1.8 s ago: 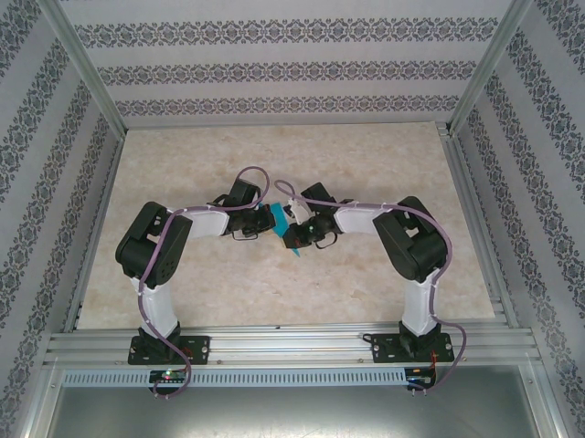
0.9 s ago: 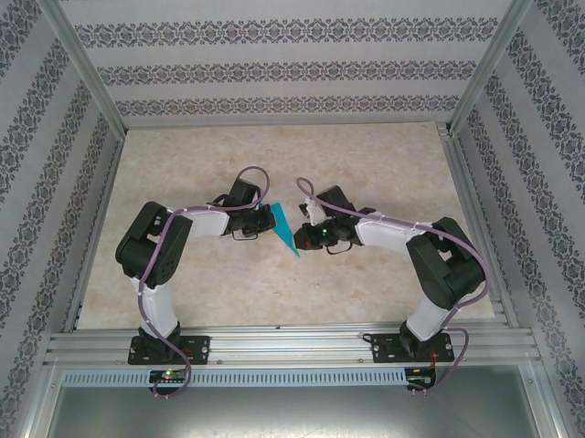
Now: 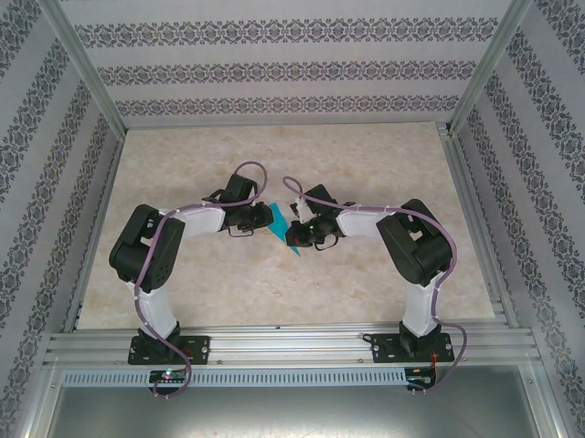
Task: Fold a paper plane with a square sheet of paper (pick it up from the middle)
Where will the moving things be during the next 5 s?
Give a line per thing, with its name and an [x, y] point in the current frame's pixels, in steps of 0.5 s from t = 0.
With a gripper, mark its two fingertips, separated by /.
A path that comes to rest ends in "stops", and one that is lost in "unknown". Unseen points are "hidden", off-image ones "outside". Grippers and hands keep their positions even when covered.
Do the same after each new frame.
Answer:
robot's left gripper: [266, 221]/[271, 220] [271, 216]/[275, 215] [272, 220]/[275, 219] [270, 220]/[271, 220] [270, 220]/[271, 220] [266, 219]/[269, 218] [253, 212]/[256, 210] [244, 206]/[247, 204] [248, 210]/[259, 205] [268, 218]/[289, 213] [258, 223]/[280, 220]
robot's right gripper: [288, 244]/[288, 244] [288, 244]/[288, 244] [287, 244]/[287, 244] [286, 242]/[286, 242] [282, 236]/[282, 236] [282, 236]/[282, 236] [282, 236]/[282, 236] [281, 235]/[281, 235] [282, 210]/[289, 210] [303, 218]/[321, 221] [321, 213]/[340, 217]

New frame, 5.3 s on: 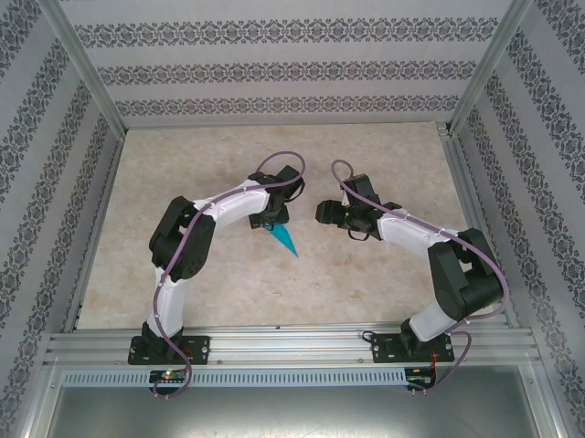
teal paper plane: [276, 226] [278, 227] [279, 225] [289, 222] [297, 222] [305, 215] [288, 227] [284, 230] stops
robot's left gripper: [258, 223]/[276, 220] [259, 226]/[268, 224] [265, 220]/[266, 220] [285, 209]/[286, 209] [294, 211]/[294, 211] [291, 211]/[291, 211] [273, 226]/[273, 225] [270, 230]/[270, 229] stops
robot's right gripper: [321, 214]/[340, 218] [320, 216]/[338, 220] [320, 216]/[338, 221] [321, 203]/[339, 208] [317, 205]/[333, 210] [320, 203]/[337, 209] [309, 213]/[326, 217] [287, 231]/[296, 230] [286, 233]/[295, 233] [286, 236]/[295, 235] [285, 242]/[295, 241]

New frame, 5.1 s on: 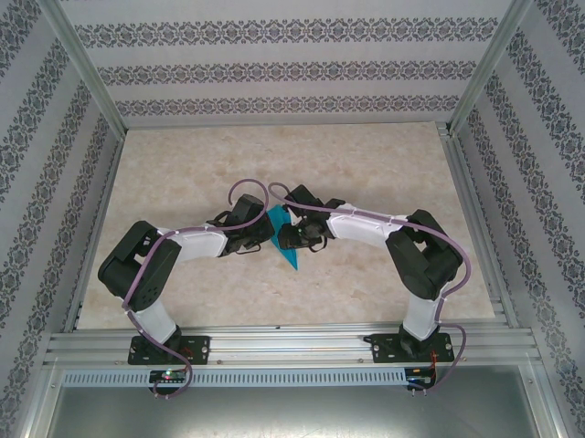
teal paper plane: [282, 232] [282, 233] [282, 234] [282, 235] [282, 235] [286, 230] [296, 226] [304, 225] [299, 212] [296, 188] [303, 179]
robot's left gripper: [270, 230]/[270, 229] [271, 230]/[271, 230] [271, 230]/[271, 230] [270, 231]/[271, 231] [270, 231]/[271, 231] [267, 232]/[272, 230] [235, 230]/[260, 218] [227, 235]/[255, 223] [226, 236]/[255, 224] stops
robot's right gripper: [284, 244]/[294, 242] [282, 248]/[293, 247] [284, 249]/[294, 247] [287, 252]/[295, 251] [286, 254]/[293, 252] [291, 248]/[293, 247] [307, 234]/[308, 234] [310, 241]/[315, 241] [311, 238]/[312, 238] [296, 200]/[297, 200] [309, 194]/[311, 194]

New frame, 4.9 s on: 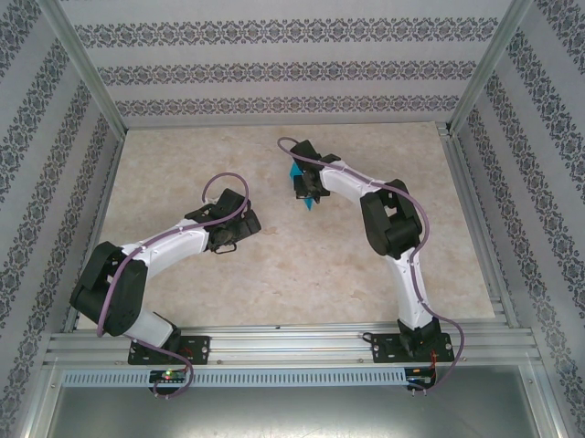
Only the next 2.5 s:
robot's left gripper: [222, 238]/[251, 225] [222, 238]/[251, 225] [197, 211]/[227, 196] [148, 218]/[182, 205] [156, 224]/[189, 218] [172, 212]/[203, 211]
robot's right gripper: [307, 193]/[309, 193] [308, 193]/[312, 193] [313, 156]/[333, 157] [398, 186]/[431, 196] [390, 197]/[422, 202] [382, 199]/[413, 201]

